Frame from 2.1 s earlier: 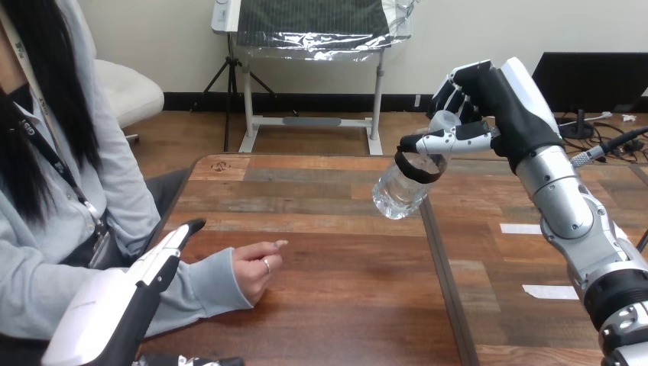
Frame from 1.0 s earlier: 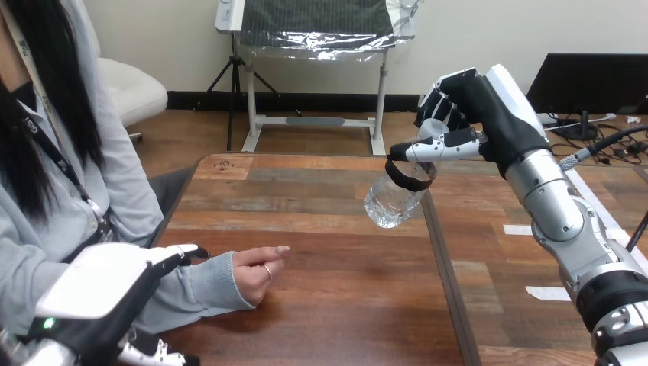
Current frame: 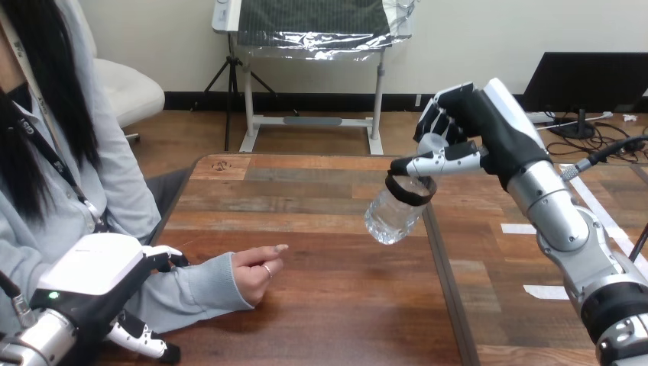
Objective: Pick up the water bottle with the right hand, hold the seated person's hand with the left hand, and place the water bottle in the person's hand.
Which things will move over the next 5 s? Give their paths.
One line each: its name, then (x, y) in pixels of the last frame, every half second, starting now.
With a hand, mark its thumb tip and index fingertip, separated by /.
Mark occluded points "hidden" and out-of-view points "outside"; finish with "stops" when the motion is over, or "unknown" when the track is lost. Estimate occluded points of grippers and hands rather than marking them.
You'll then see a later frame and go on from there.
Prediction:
left robot hand: (178, 355)/(187, 263) (177, 343)/(179, 255) (176, 335)/(173, 250) (175, 330)/(169, 246) (174, 325)/(166, 245) (173, 320)/(167, 249) (173, 316)/(168, 253) (172, 311)/(170, 254) (169, 307)/(173, 252) stops
person's hand with ring: (288, 247)/(280, 263) (295, 250)/(286, 265) (299, 253)/(289, 266) (302, 255)/(291, 266) (304, 254)/(293, 265) (303, 251)/(293, 263) stops

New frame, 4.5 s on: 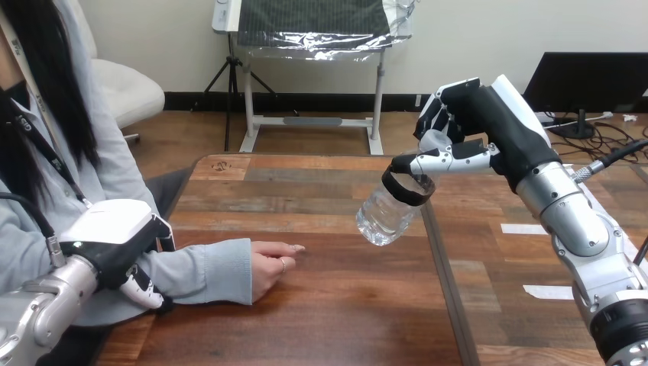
clear water bottle with black band: (399, 193) (396, 197) (392, 201) (391, 218) (389, 237) (385, 243) (375, 242) (363, 241) (349, 241) (343, 244) (339, 243)
left robot hand: (170, 305)/(172, 252) (172, 304)/(173, 253) (174, 303)/(173, 254) (175, 306)/(176, 256) (177, 310)/(178, 257) (181, 316)/(181, 257) (186, 314)/(187, 251) (194, 307)/(193, 243) (198, 303)/(197, 240) (198, 305)/(199, 242) (206, 304)/(205, 241)
right robot hand: (391, 164)/(416, 135) (388, 168)/(413, 140) (384, 172)/(410, 144) (382, 188)/(406, 161) (379, 205)/(403, 180) (376, 210)/(399, 187) (366, 209)/(389, 185) (353, 208)/(375, 184) (336, 208)/(359, 185) (330, 211)/(351, 188) (324, 211)/(345, 187)
person's hand with ring: (305, 248)/(295, 261) (305, 248)/(295, 261) (305, 248)/(296, 261) (302, 240)/(306, 266) (299, 235)/(324, 283) (301, 236)/(337, 290) (305, 231)/(345, 282) (308, 220)/(353, 270) (312, 218)/(362, 270) (312, 224)/(364, 271) (322, 222)/(372, 268)

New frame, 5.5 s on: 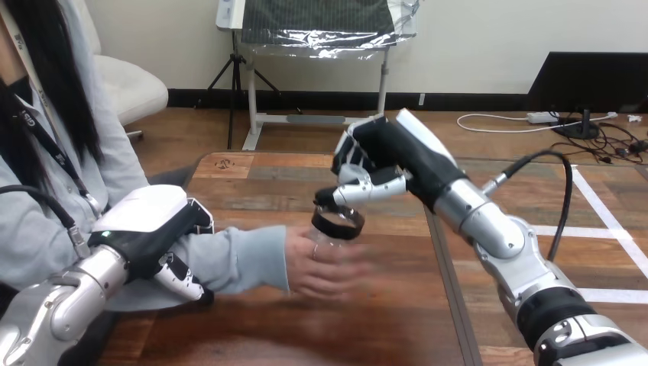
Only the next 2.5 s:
clear water bottle with black band: (335, 228) (331, 212) (330, 209) (335, 201) (337, 195) (336, 191)
left robot hand: (212, 298)/(212, 235) (213, 292)/(211, 226) (214, 289)/(212, 223) (218, 282)/(216, 216) (226, 273)/(224, 204) (239, 261)/(238, 185)
right robot hand: (315, 197)/(335, 170) (308, 182)/(329, 152) (307, 179)/(328, 148) (311, 170)/(333, 139) (314, 160)/(331, 125) (313, 149)/(318, 100)
person's hand with ring: (316, 228)/(369, 252) (310, 207)/(358, 231) (307, 202)/(358, 226) (311, 193)/(362, 218) (313, 187)/(363, 212) (312, 186)/(361, 208)

